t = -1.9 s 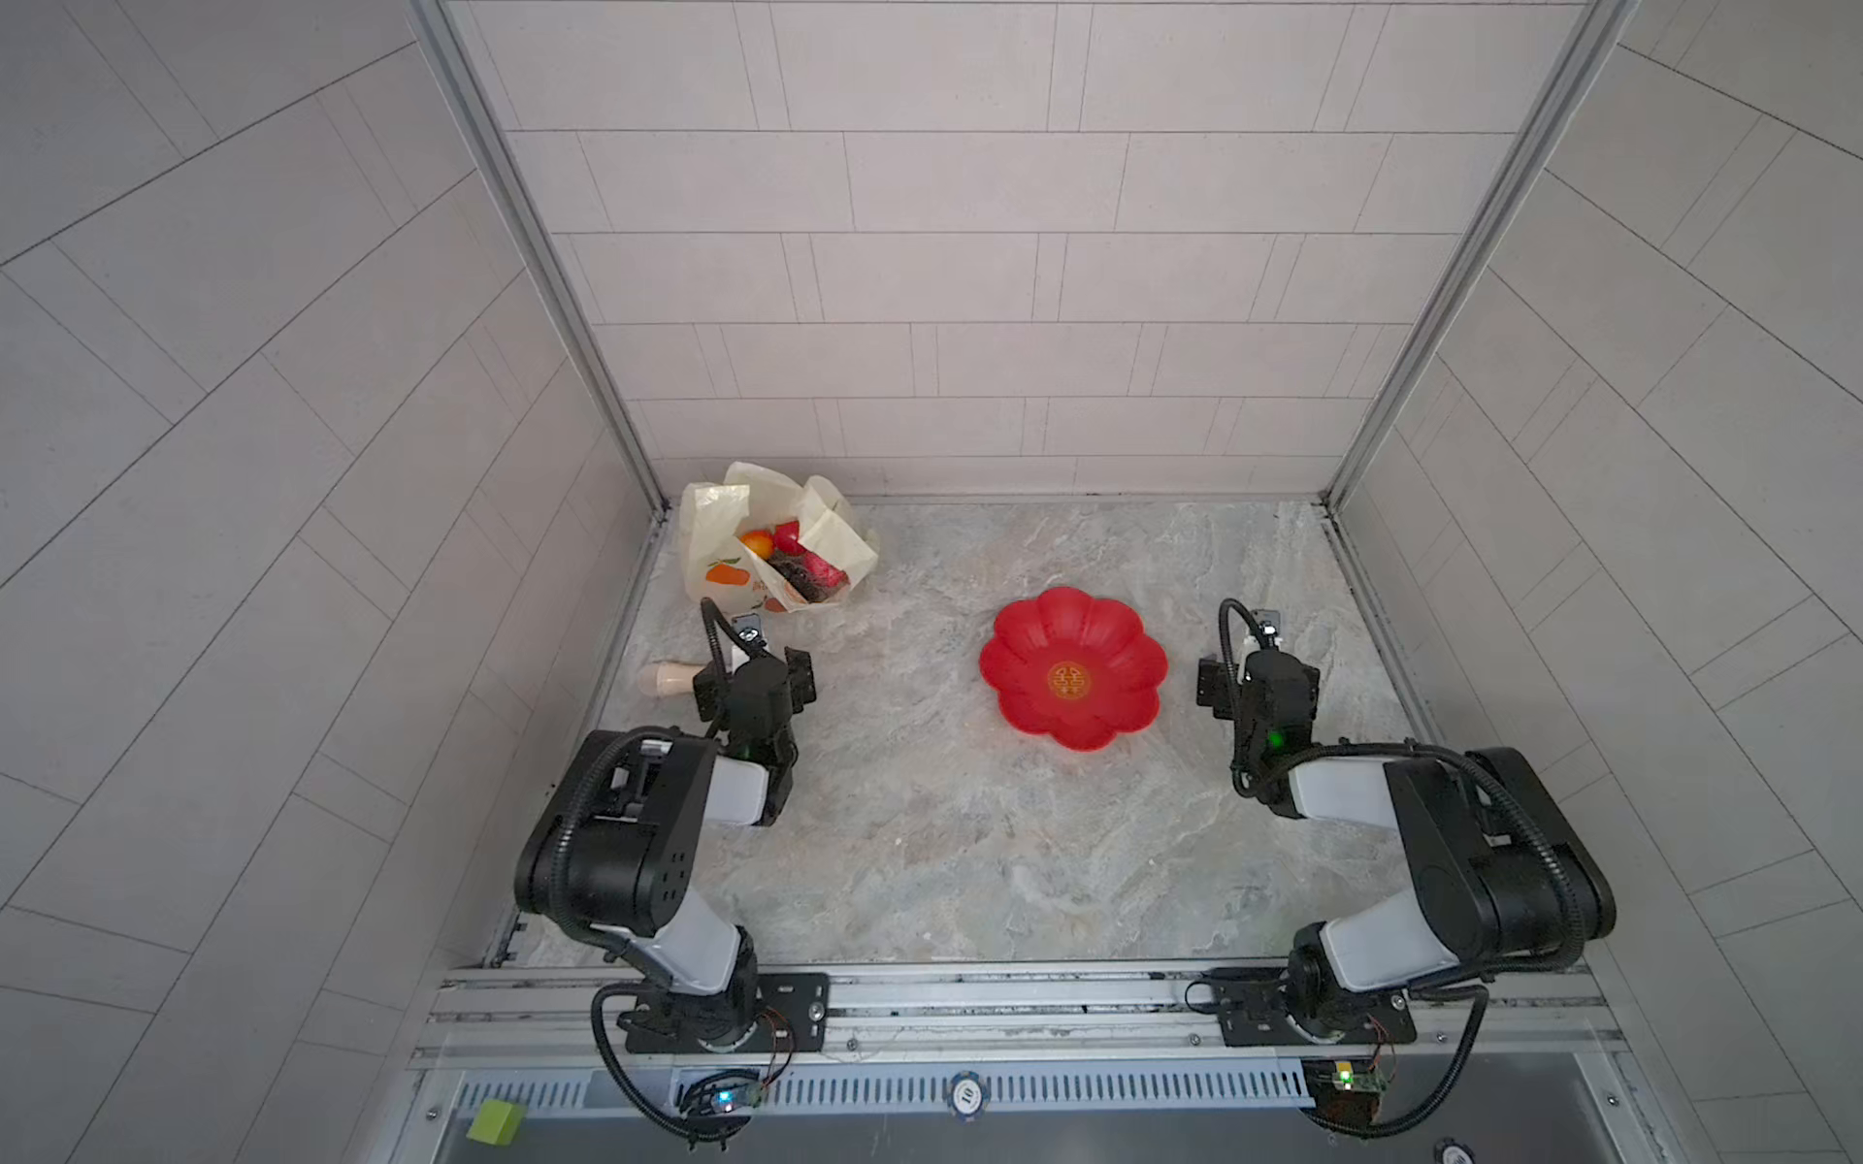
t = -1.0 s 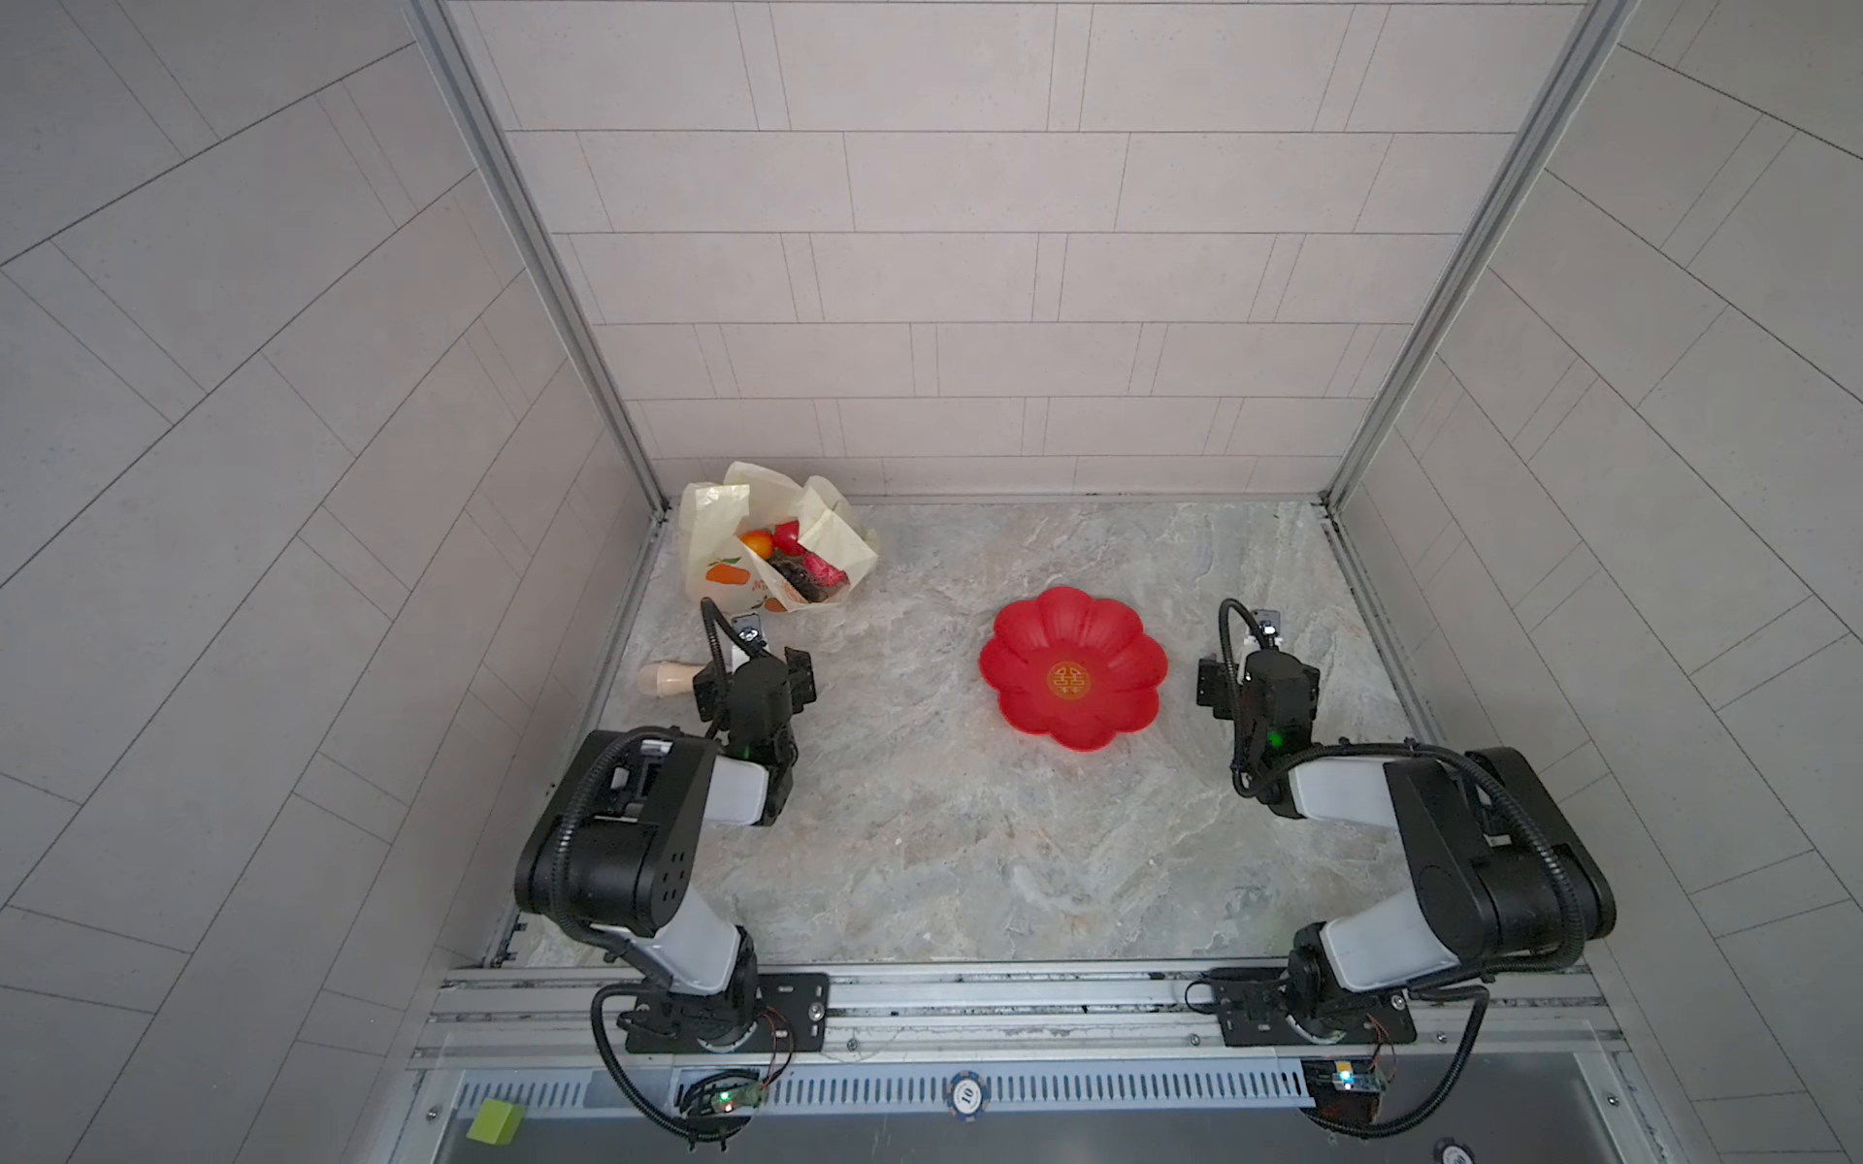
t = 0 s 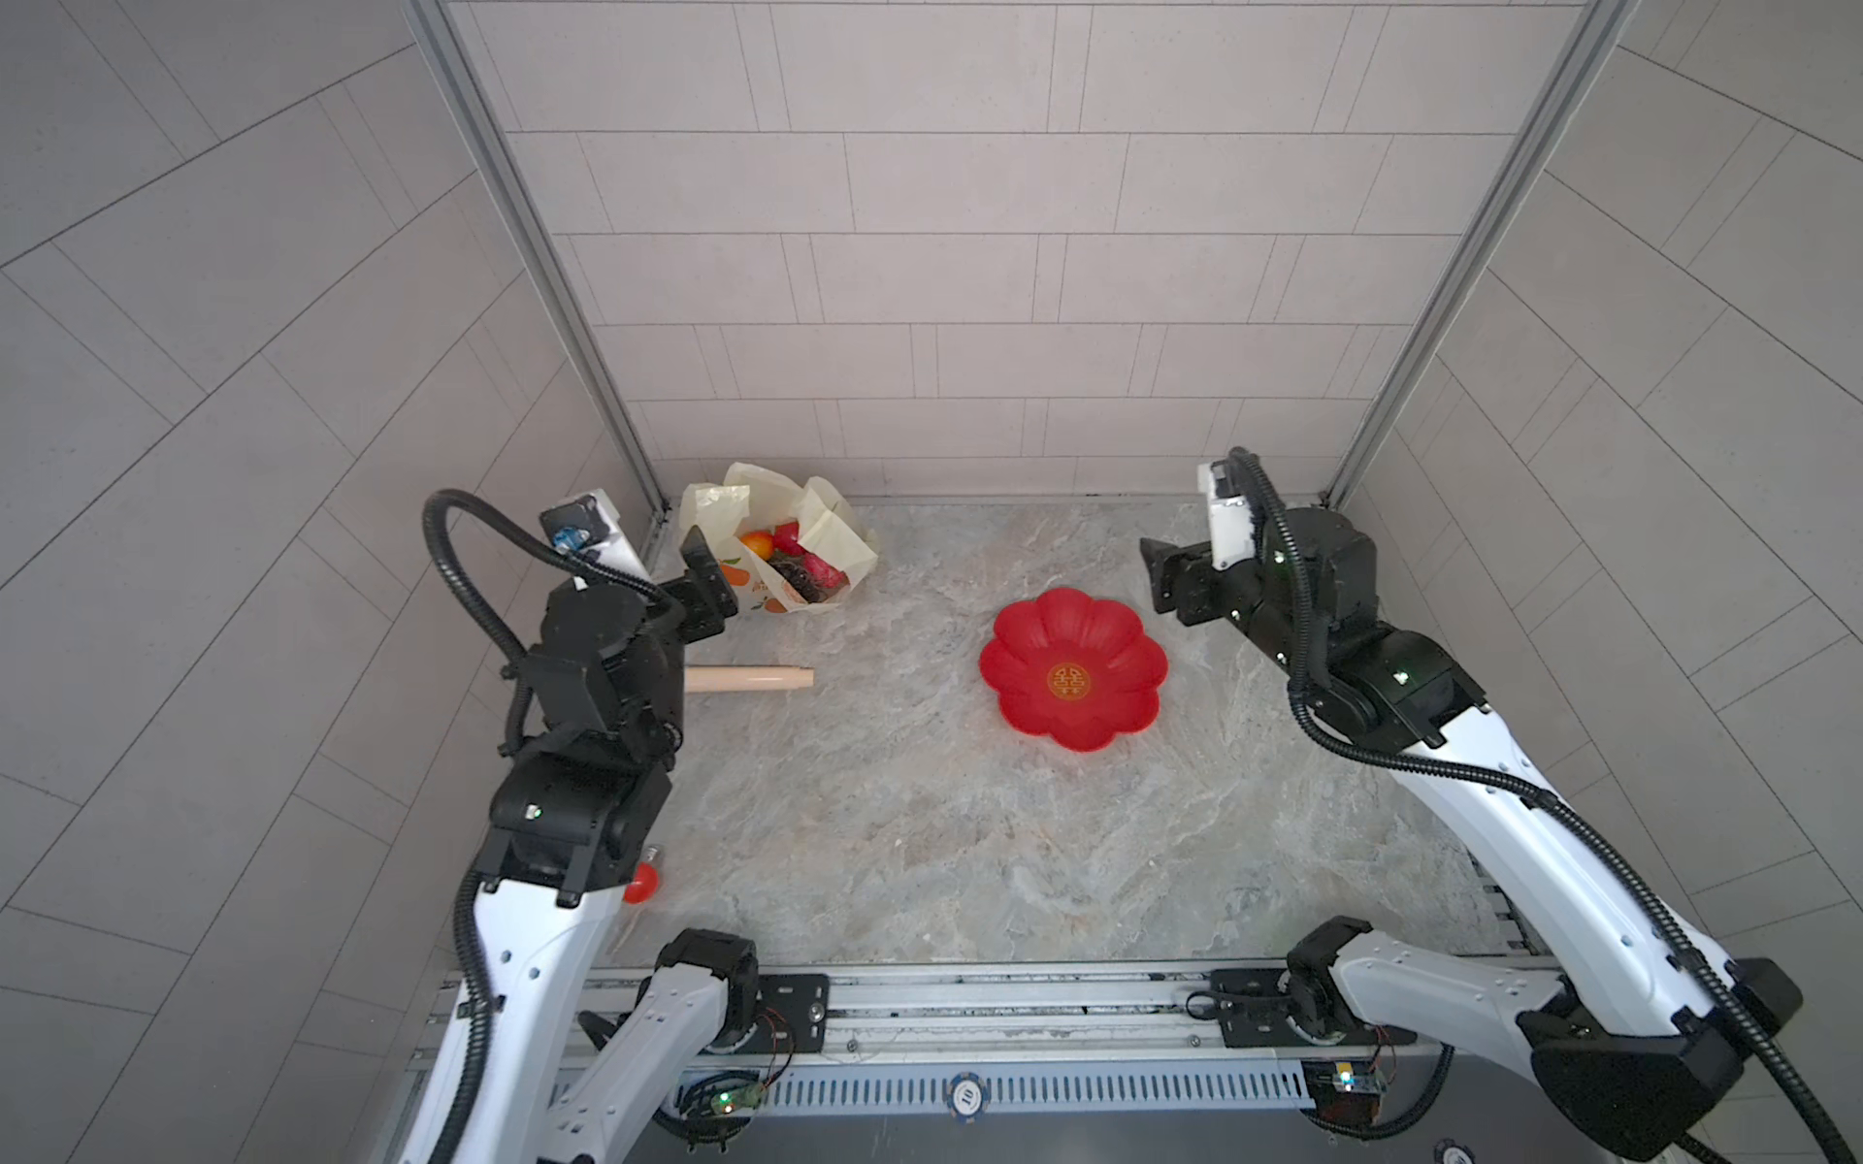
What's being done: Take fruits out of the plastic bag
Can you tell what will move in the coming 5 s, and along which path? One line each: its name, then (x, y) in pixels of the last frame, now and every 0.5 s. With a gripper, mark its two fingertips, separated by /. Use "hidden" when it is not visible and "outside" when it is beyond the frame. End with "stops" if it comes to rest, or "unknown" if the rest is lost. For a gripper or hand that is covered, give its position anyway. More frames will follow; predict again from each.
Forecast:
cream plastic bag: (774, 541) (774, 541) (774, 541) (780, 547) (828, 551) (857, 611) (881, 667) (897, 677) (886, 717) (885, 748) (883, 753)
red apple: (789, 538) (789, 538) (789, 538) (783, 541) hidden hidden (887, 654) (891, 661) hidden hidden hidden
dark grape bunch: (798, 576) (798, 576) (798, 576) (804, 579) hidden hidden hidden (880, 728) (882, 742) hidden (885, 786)
robot's left gripper: (614, 553)/(698, 528) (639, 497)/(723, 484) (677, 500)/(748, 495) (734, 481)/(741, 481) (816, 470)/(816, 470) (823, 547)/(824, 547) (835, 683)/(835, 683) (825, 795)/(825, 795) (832, 864)/(832, 864) (834, 922)/(834, 922) (818, 892)/(818, 893)
robot's right gripper: (1145, 543)/(1213, 526) (991, 582)/(1051, 550) (966, 595)/(1025, 561) (959, 589)/(1018, 555) (946, 574)/(1009, 540) (964, 576)/(1023, 542) (894, 617)/(918, 593) (910, 723)/(931, 695) (909, 792)/(926, 760) (916, 815)/(939, 776) (876, 768)/(908, 725)

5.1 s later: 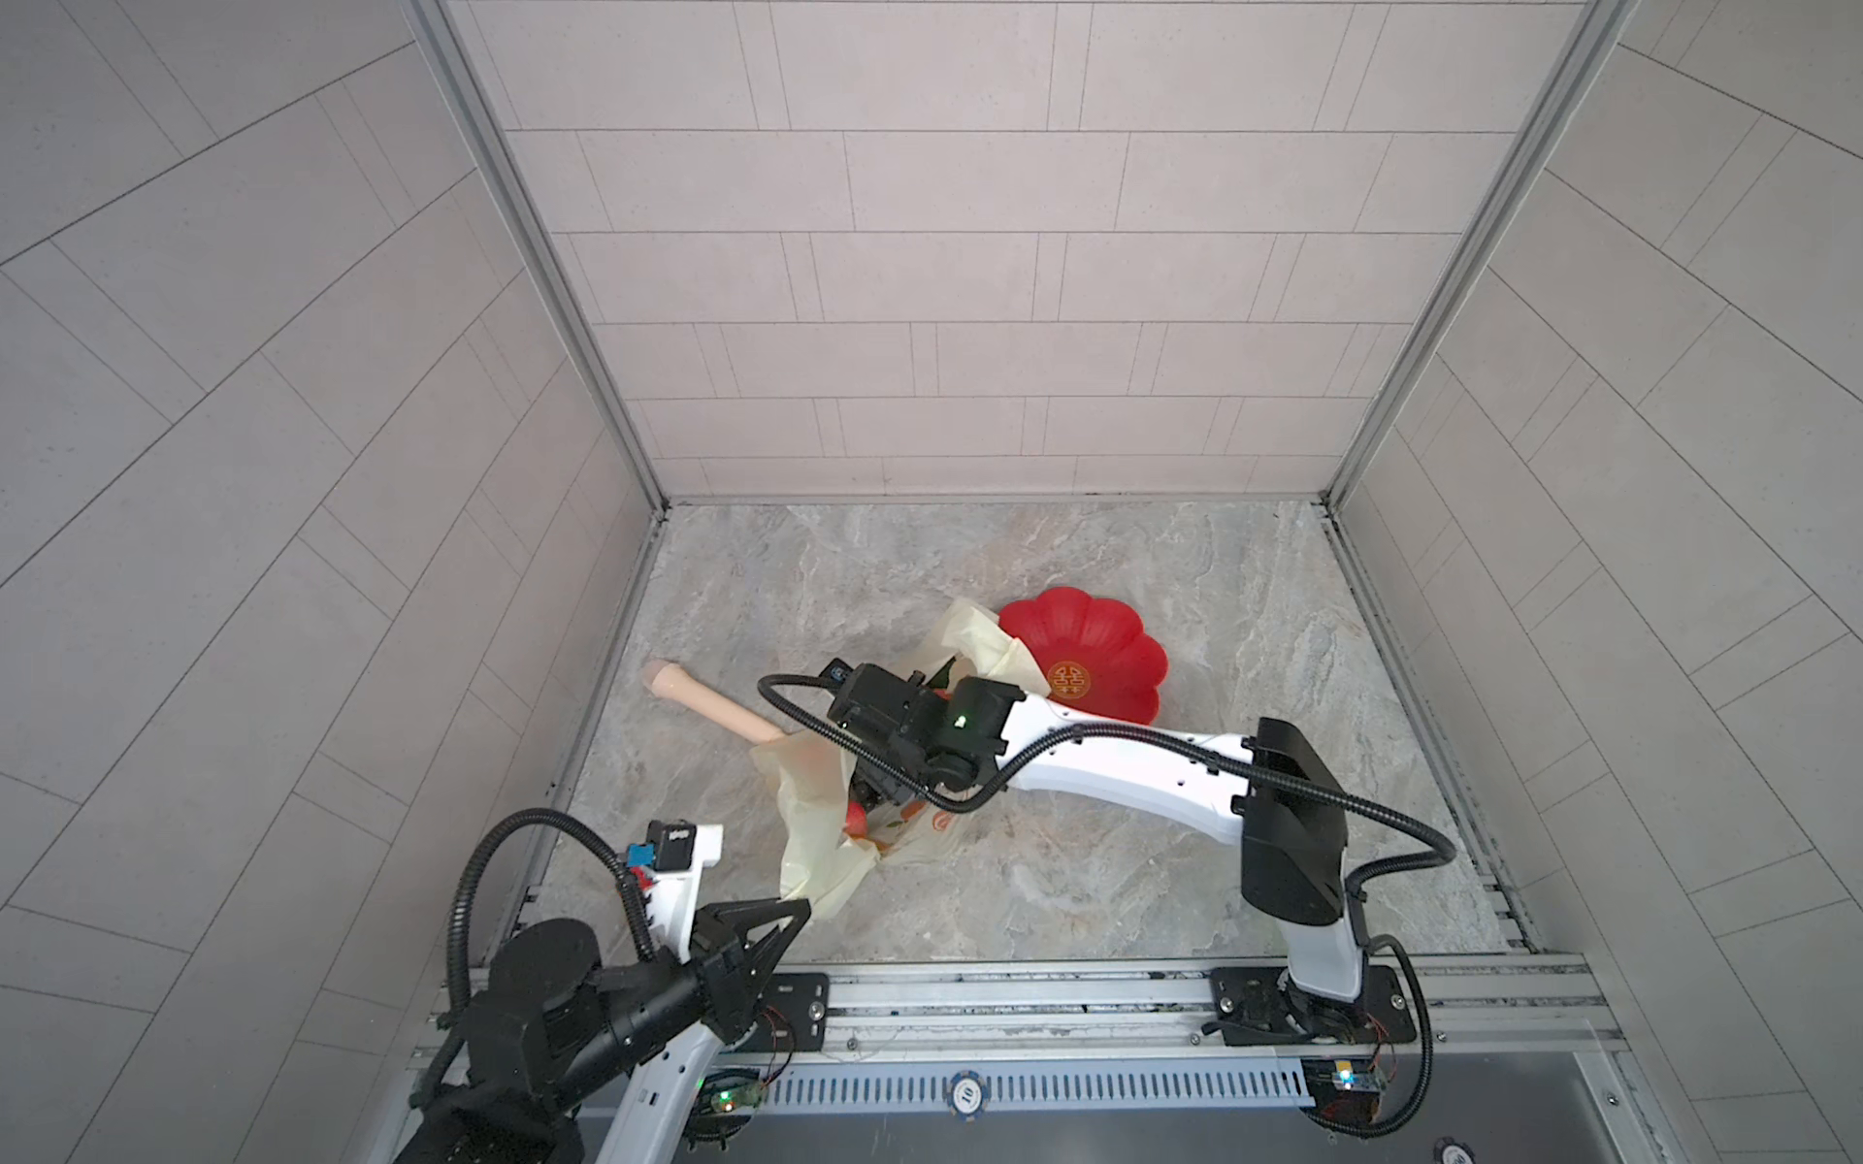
red apple: hidden hidden hidden hidden hidden hidden hidden (911, 669) (1035, 609) (1143, 585) (1104, 610)
dark grape bunch: (885, 786) (885, 780) (885, 777) (885, 775) (887, 774) (892, 769) (897, 761) stops
robot's left gripper: (810, 904)/(810, 904) (807, 914)/(807, 914) (787, 866)/(787, 866) (791, 866)/(791, 866) (792, 864)/(792, 864) (786, 851)/(786, 851) (779, 843)/(779, 843) (775, 835)/(775, 835) (773, 823)/(774, 823) stops
robot's right gripper: (871, 763)/(906, 719) (866, 724)/(905, 687) (865, 717)/(905, 683) (866, 714)/(907, 682) (875, 716)/(909, 689) (881, 697)/(917, 668) (874, 706)/(911, 674) (891, 692)/(927, 657) (998, 631)/(1041, 598) (1129, 585)/(1178, 567) (1081, 629)/(1120, 615)

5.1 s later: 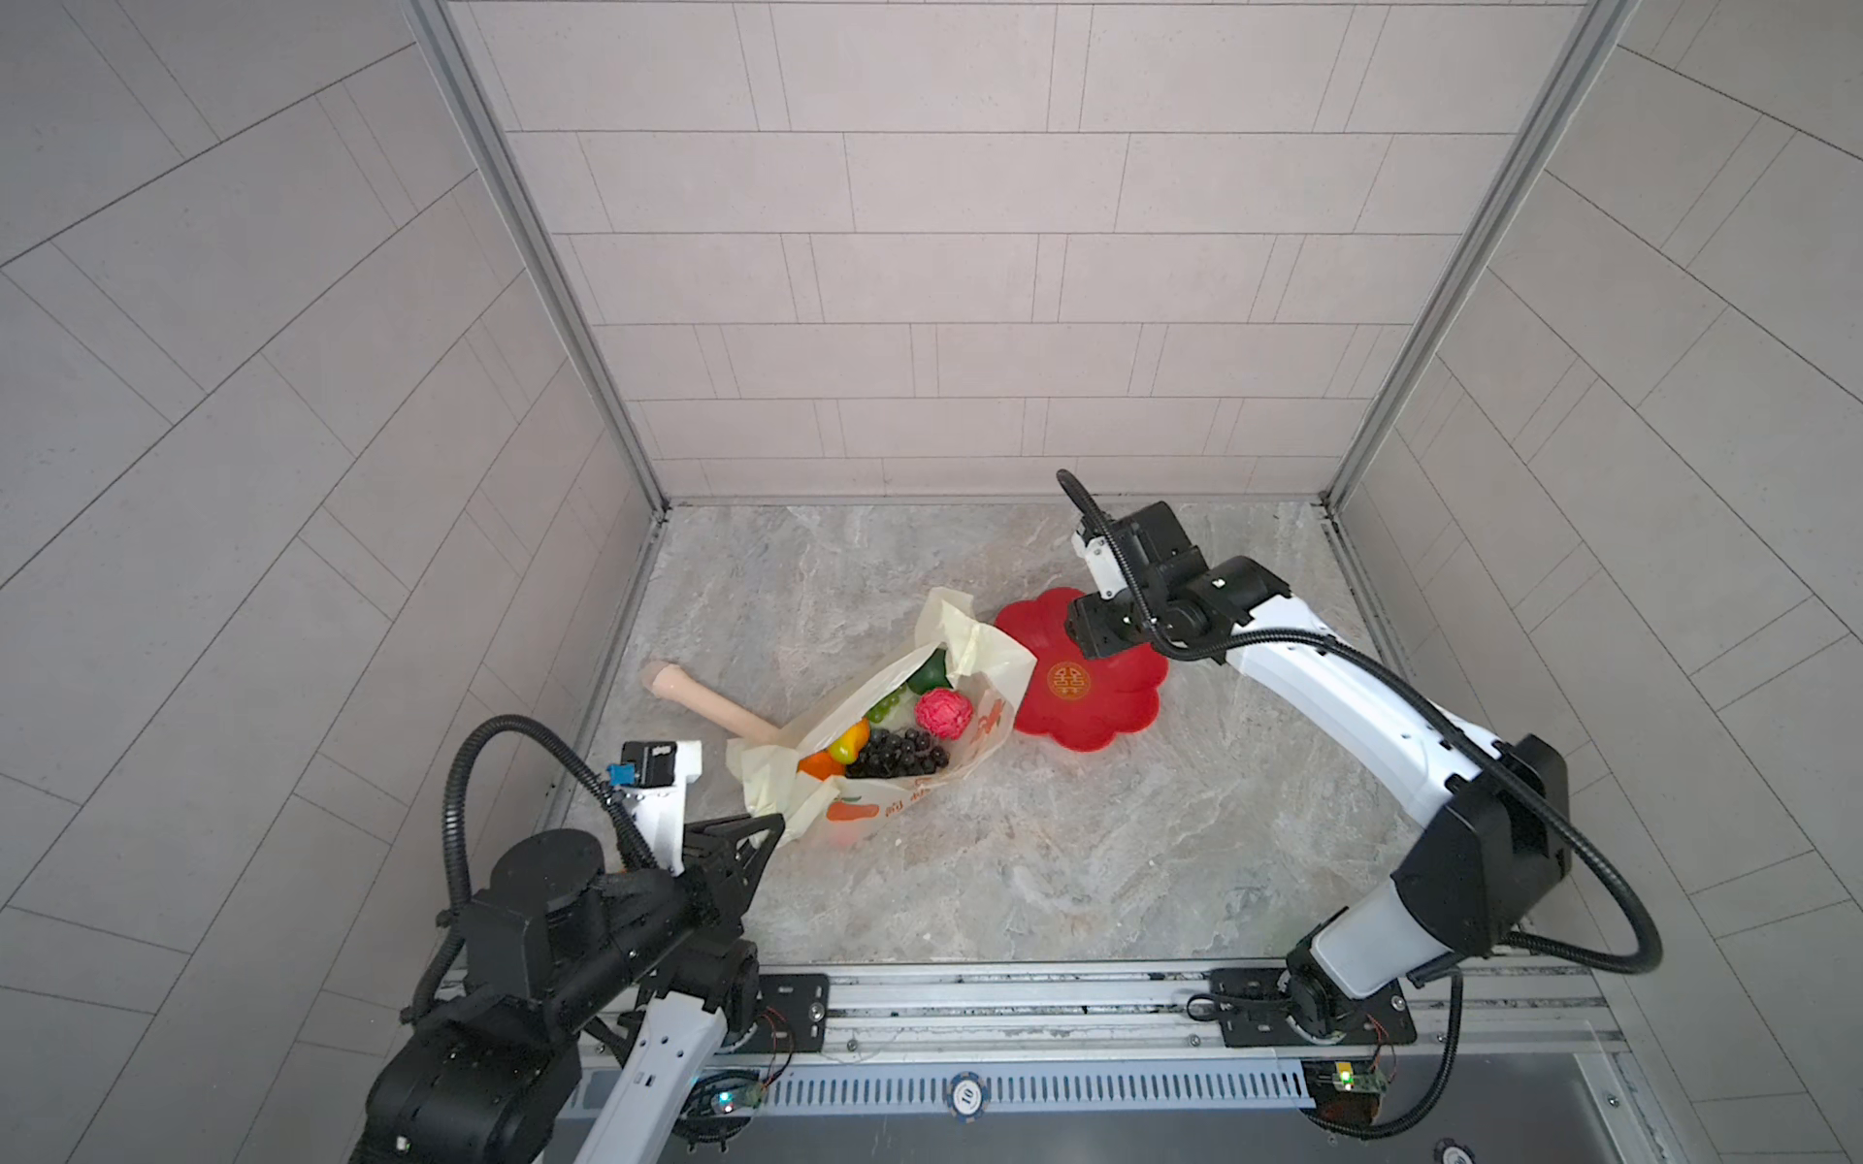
red apple: (1089, 617) hidden hidden (1051, 637) (1053, 637) hidden hidden (1054, 637) stops
robot's left gripper: (777, 816)/(785, 817) (779, 845)/(788, 847) (763, 846)/(794, 854) (700, 833)/(750, 846) (674, 704)/(733, 705) (755, 657)/(815, 668) (835, 672)/(882, 714) (847, 691)/(864, 709) (825, 678)/(825, 678) stops
robot's right gripper: (1068, 628)/(1107, 614) (1045, 640)/(1080, 624) (1031, 648)/(1070, 631) (1028, 650)/(1077, 627) (1046, 591)/(1094, 574) (1032, 587)/(1064, 558) (942, 711)/(966, 680) (911, 752)/(933, 725) (969, 799)/(988, 777) (963, 854)/(979, 824) (929, 818)/(954, 777)

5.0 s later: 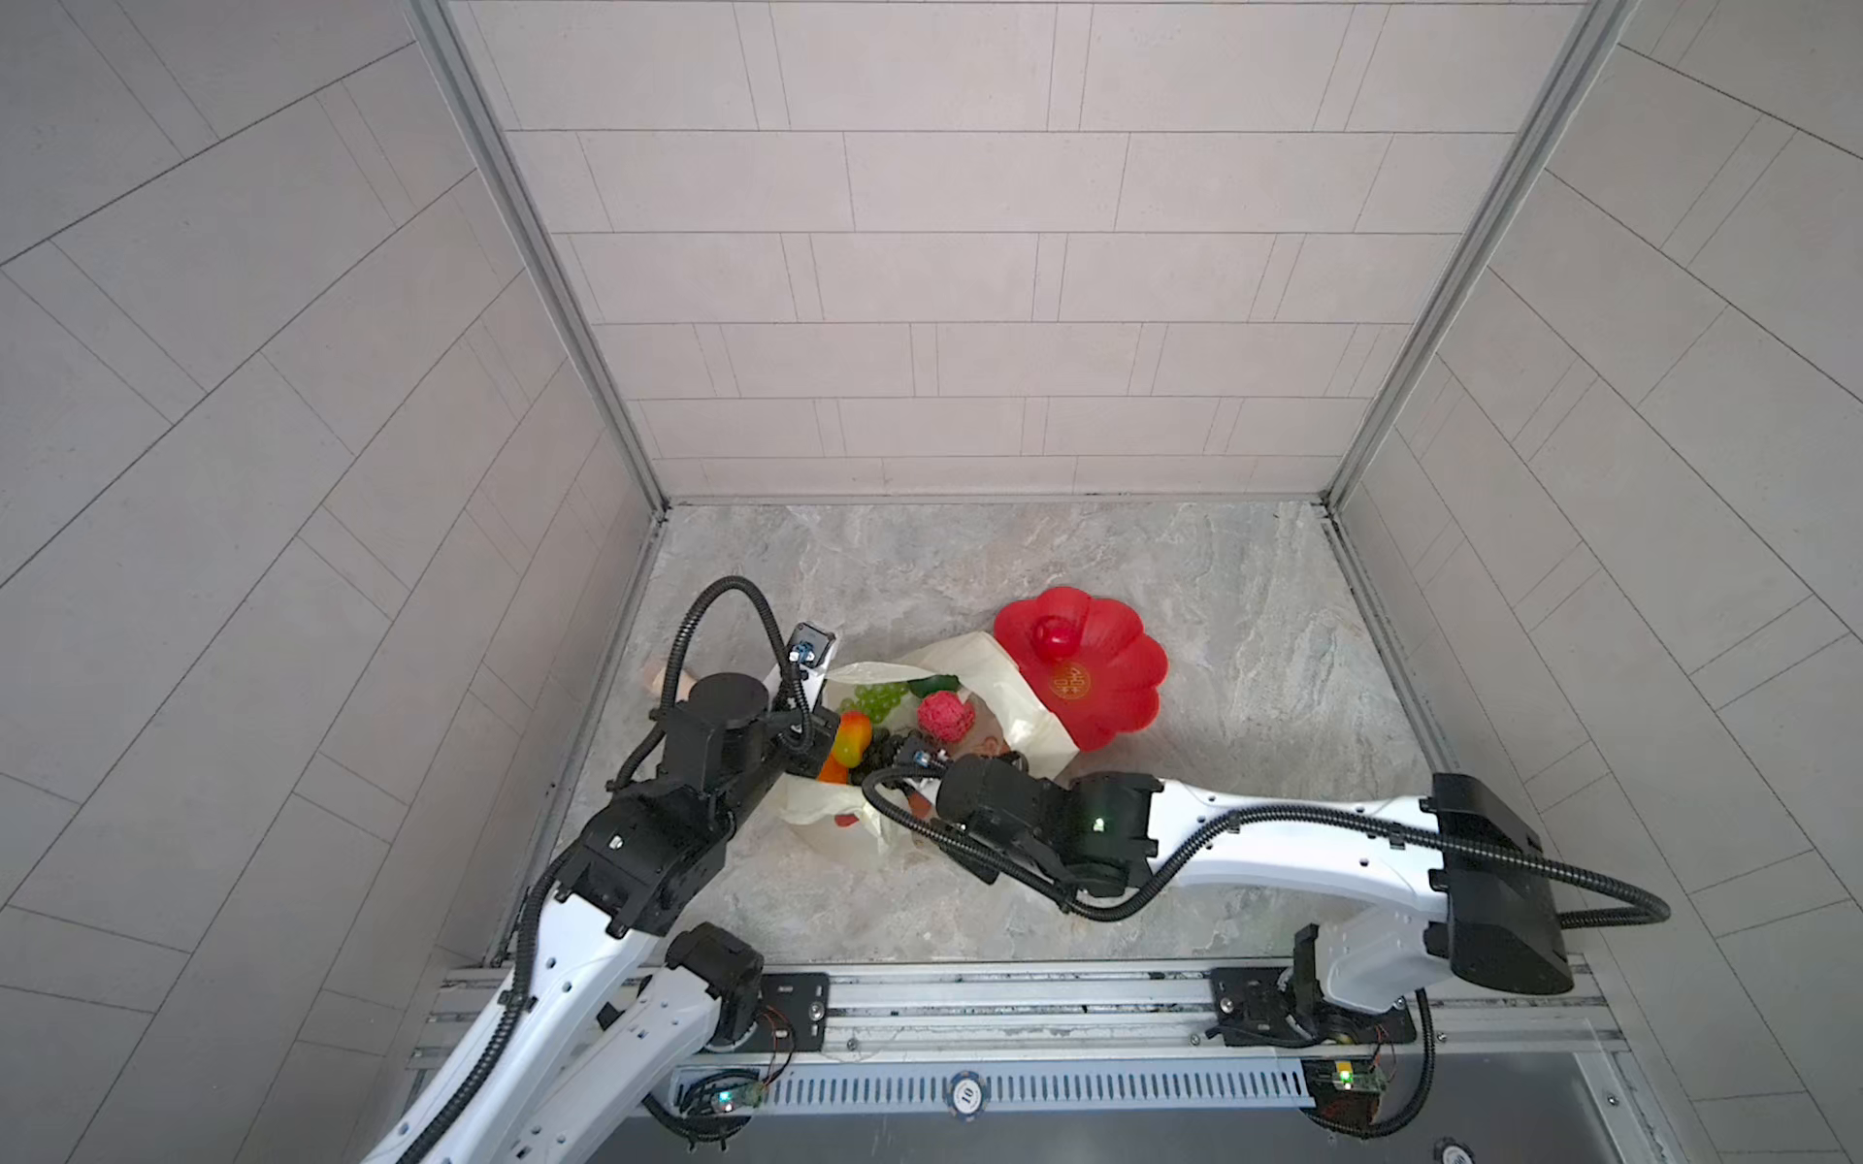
dark grape bunch: (899, 760) (897, 764) (897, 765) (897, 765) (902, 760) (917, 738) (921, 708) (932, 666) (1001, 629) (1072, 681) (1058, 821)
robot's right gripper: (936, 825)/(960, 785) (892, 766)/(920, 729) (891, 762)/(919, 727) (902, 757)/(917, 739) (909, 742)/(918, 731) (914, 715)/(925, 704) (912, 672)/(924, 660) (927, 648)/(940, 634) (1005, 541)/(1023, 525) (1136, 482)/(1159, 470) (1108, 621)/(1134, 611)

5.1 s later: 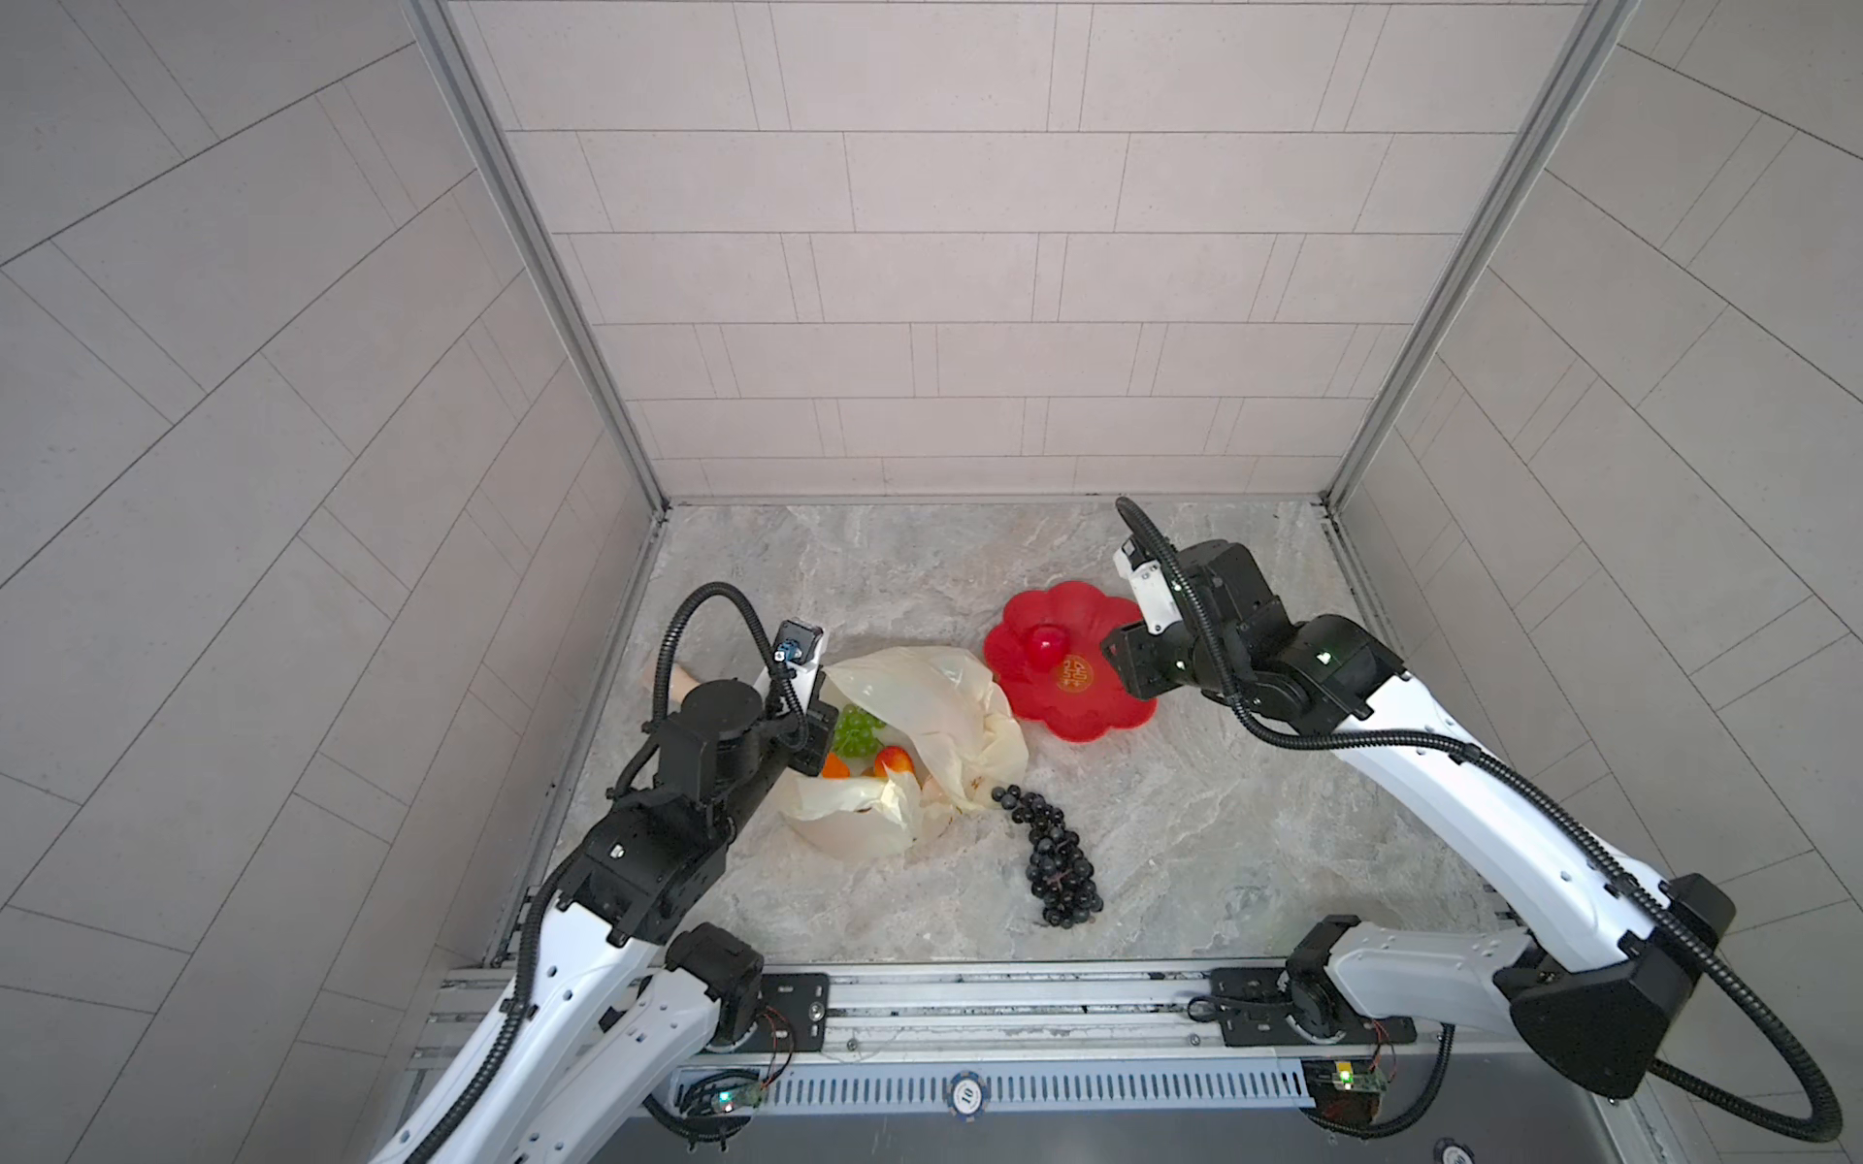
red apple: (1045, 646) (1067, 646) (1096, 649) (1110, 650) (1110, 649) (1112, 649) hidden hidden (1109, 649) (1121, 661) hidden
dark grape bunch: (1054, 858) (1054, 858) (1054, 858) (1054, 861) (1079, 798) (1107, 730) (1082, 660) (1063, 651) (1048, 658) (1065, 663) hidden
robot's right gripper: (1100, 648)/(1131, 637) (1054, 783)/(1096, 760) (1048, 840)/(1085, 818) (1034, 853)/(1053, 843) (1055, 804)/(1068, 797) (1107, 722)/(1121, 717) (1092, 634)/(1105, 630) (1040, 633)/(1052, 629) (1040, 641)/(1073, 626) (1055, 604)/(1088, 591) (997, 670)/(1015, 653)

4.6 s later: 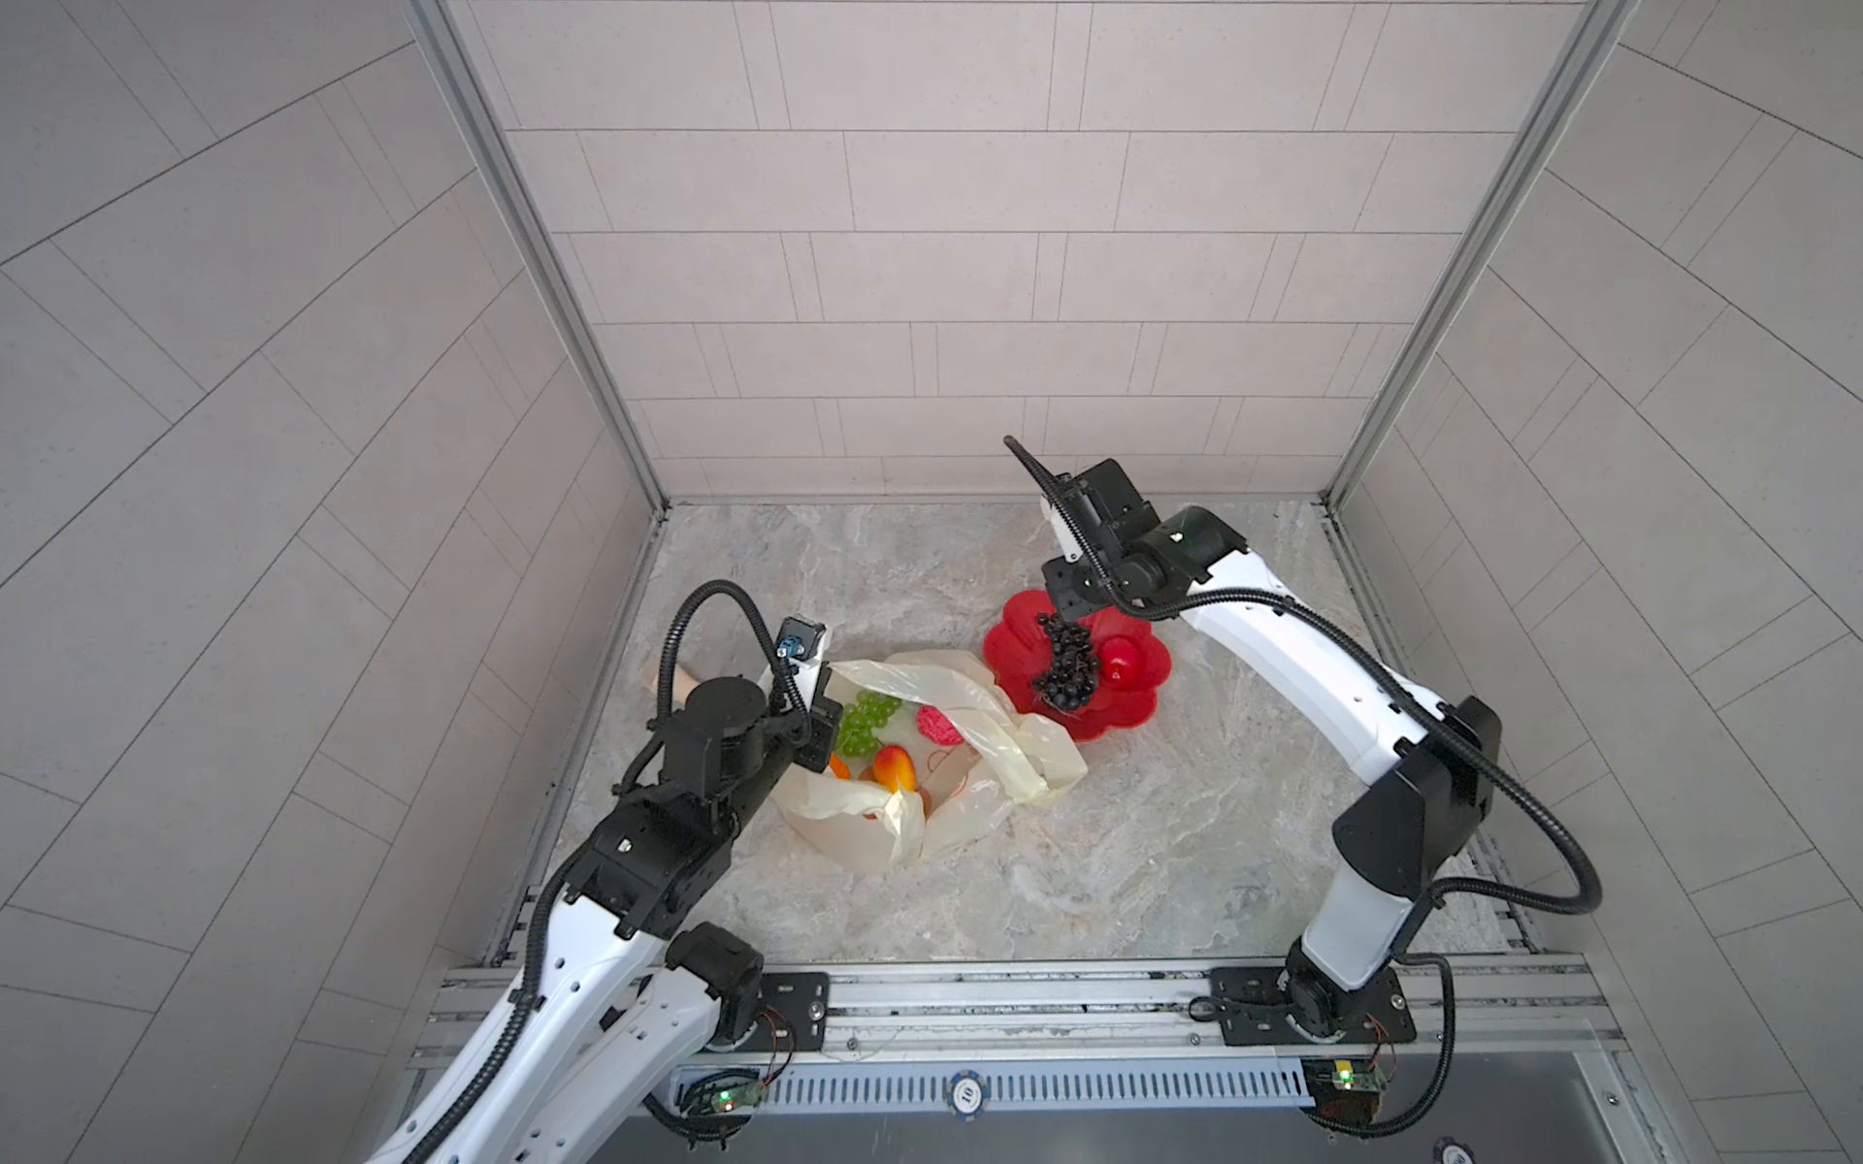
cream plastic bag: (917, 754) (917, 758) (907, 762) (897, 767) (899, 772) (899, 775) (894, 783) (882, 796) stops
robot's left gripper: (827, 664)/(827, 664) (781, 656)/(835, 680) (738, 783)/(795, 799) (774, 862)/(824, 862) (815, 846)/(848, 823) (831, 823)/(850, 803) (816, 849)/(816, 849) (797, 907)/(798, 907) stops
robot's right gripper: (1052, 591)/(1080, 581) (975, 729)/(990, 705) (877, 796)/(889, 769) (819, 838)/(833, 816) (833, 842)/(848, 822) (821, 846)/(837, 825) (879, 796)/(904, 771) (899, 856)/(920, 825) (891, 837)/(913, 802) (834, 803)/(856, 771) (832, 801)/(858, 768)

